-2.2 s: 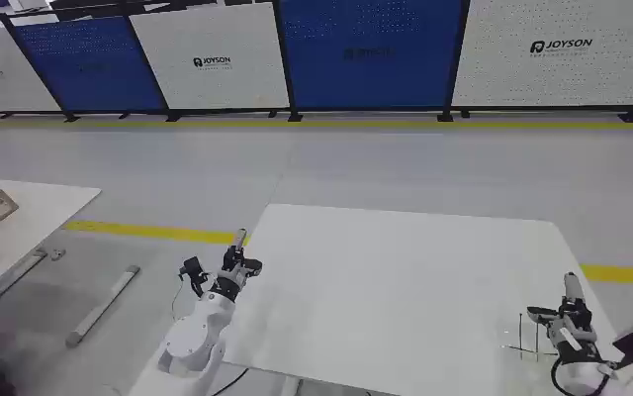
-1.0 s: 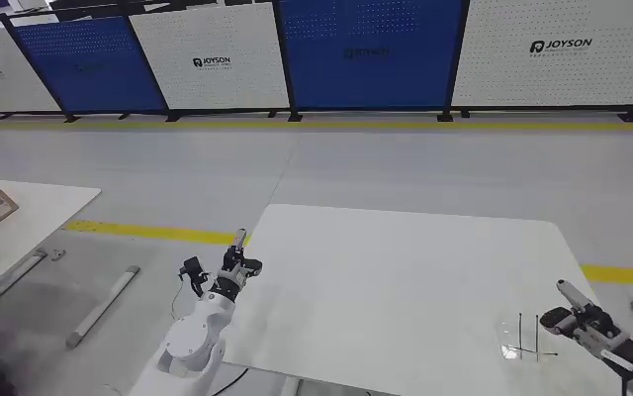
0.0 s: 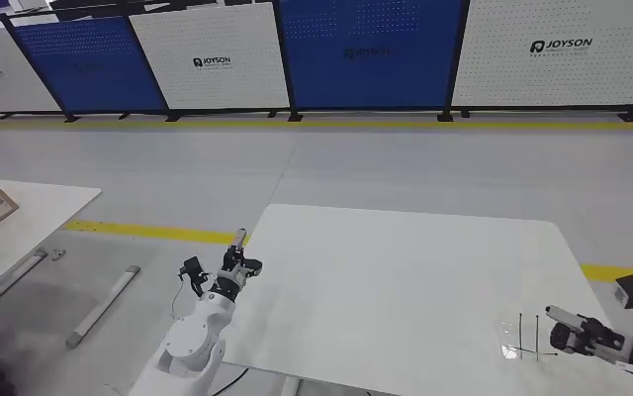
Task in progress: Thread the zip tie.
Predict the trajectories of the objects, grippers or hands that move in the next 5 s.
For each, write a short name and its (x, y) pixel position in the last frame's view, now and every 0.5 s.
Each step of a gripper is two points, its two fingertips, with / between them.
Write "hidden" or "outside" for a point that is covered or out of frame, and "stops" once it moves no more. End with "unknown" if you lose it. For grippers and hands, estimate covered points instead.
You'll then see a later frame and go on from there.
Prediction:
robot's right gripper: (548, 309)/(550, 333) (533, 313)/(546, 337) (541, 312)/(555, 340) (558, 329)/(586, 355) (551, 339)/(583, 362) (545, 344)/(583, 368) (538, 329)/(573, 369) (537, 327)/(577, 368) (542, 338)/(568, 366) (547, 347)/(558, 358) (553, 350)/(553, 351)

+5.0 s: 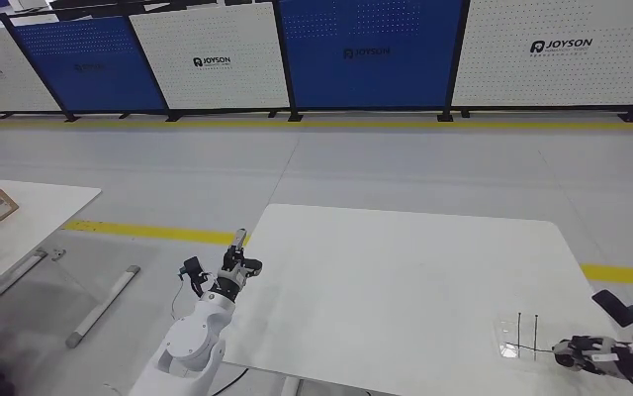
black zip tie: (531, 348) (527, 337) (523, 325) (519, 313) (501, 300) (459, 308) (451, 293) (434, 287) (422, 285) (417, 287) (413, 287)
robot's right gripper: (553, 350)/(553, 351) (566, 342)/(567, 342) (558, 331)/(558, 331) (544, 317)/(544, 318) (524, 304)/(525, 304) (478, 309)/(478, 309) (470, 294)/(471, 294) (442, 284)/(442, 284) (435, 284)/(435, 284) (430, 288)/(431, 288) (431, 281)/(431, 281)

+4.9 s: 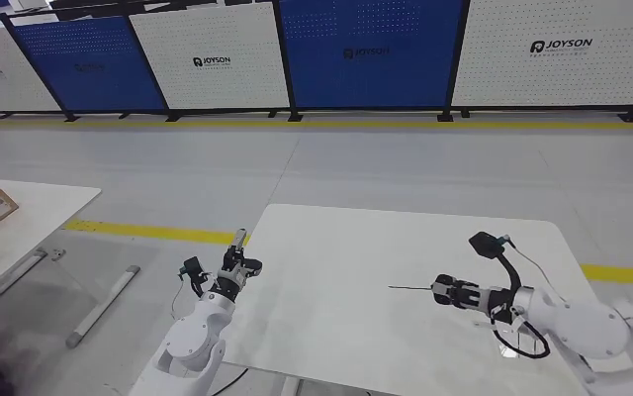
black zip tie: (412, 288) (414, 285) (414, 284) (414, 284) (415, 277) (404, 282) (398, 279) (391, 280) stops
robot's left gripper: (254, 261)/(242, 228) (254, 261)/(242, 228) (256, 258)/(244, 225) (304, 285)/(314, 249) (315, 295)/(320, 254) (332, 291)/(336, 247) (349, 305)/(348, 255) (360, 309)/(357, 254) (369, 311)/(364, 253) (372, 309)/(365, 252) (381, 308)/(373, 249)
robot's right gripper: (430, 286)/(431, 287) (432, 283)/(432, 283) (432, 283)/(432, 283) (432, 283)/(432, 283) (434, 268)/(434, 268) (420, 281)/(420, 280) (410, 278)/(410, 278) (403, 281)/(403, 281) (396, 280)/(397, 279) stops

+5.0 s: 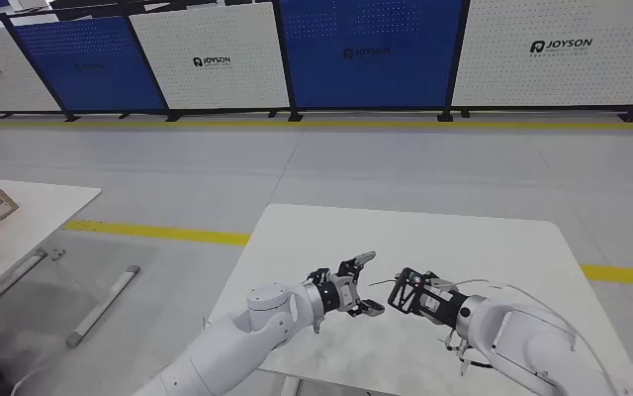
robot's left gripper: (381, 308)/(373, 249) (383, 300)/(375, 252) (386, 285)/(384, 267) (385, 280)/(385, 279) (382, 277)/(382, 276) (378, 278)/(378, 278) (372, 271)/(373, 271) (373, 272)/(373, 271) (376, 272)/(376, 272) (386, 278)/(386, 278) (385, 276)/(385, 275)
robot's right gripper: (396, 280)/(397, 279) (396, 280)/(397, 279) (396, 280)/(397, 279) (396, 280)/(397, 279) (404, 295)/(438, 256) (408, 309)/(445, 267) (410, 308)/(440, 275) (416, 309)/(431, 293) (415, 312)/(428, 302) (406, 300)/(418, 297) (416, 301)/(419, 303)

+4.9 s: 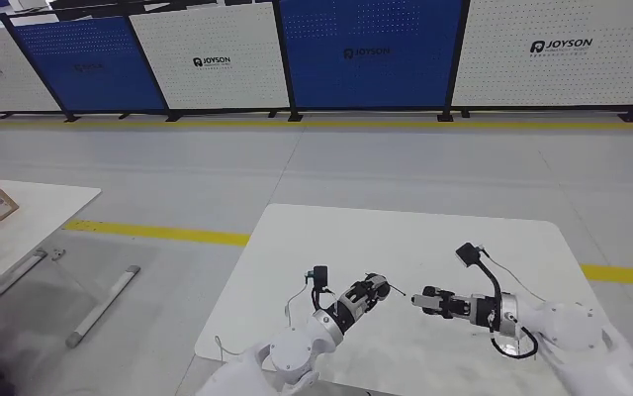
black zip tie: (386, 283) (387, 283) (389, 283) (390, 283) (392, 286) (396, 282) (393, 295) stops
robot's left gripper: (385, 276)/(385, 275) (386, 276)/(386, 275) (388, 276)/(388, 276) (390, 276)/(390, 275) (392, 278)/(392, 277) (389, 291)/(392, 270) (389, 302)/(392, 268) (391, 305)/(394, 273) (389, 302)/(391, 271) (393, 298)/(395, 278) (397, 290)/(397, 290)
robot's right gripper: (413, 299)/(420, 299) (416, 303)/(418, 307) (413, 292)/(416, 299) (411, 292)/(413, 300) (407, 295)/(407, 295) (411, 294)/(411, 294) (407, 306)/(407, 306) stops

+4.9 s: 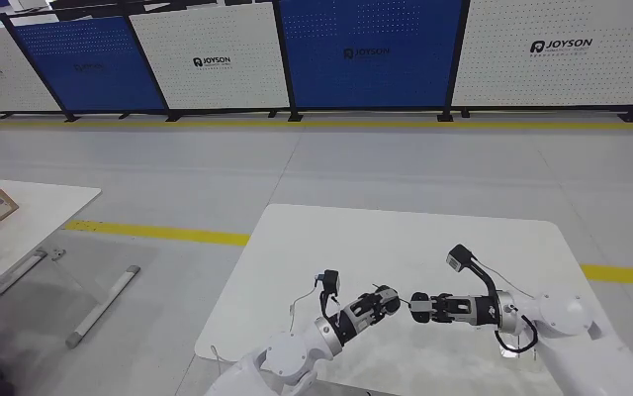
black zip tie: (393, 295) (394, 295) (393, 294) (383, 284) (372, 278) (361, 273) (350, 267) (338, 258) (330, 252) (338, 261) (346, 269)
robot's left gripper: (397, 290)/(397, 289) (396, 299)/(399, 287) (398, 293)/(398, 293) (388, 283)/(389, 282) (379, 280)/(379, 279) (370, 262)/(370, 262) (352, 266)/(352, 266) (352, 261)/(352, 260) (332, 246)/(332, 246) (350, 264)/(350, 264) (346, 275)/(346, 275)
robot's right gripper: (407, 306)/(407, 307) (407, 306)/(407, 307) (407, 306)/(407, 307) (425, 297)/(422, 305) (449, 291)/(439, 304) stops

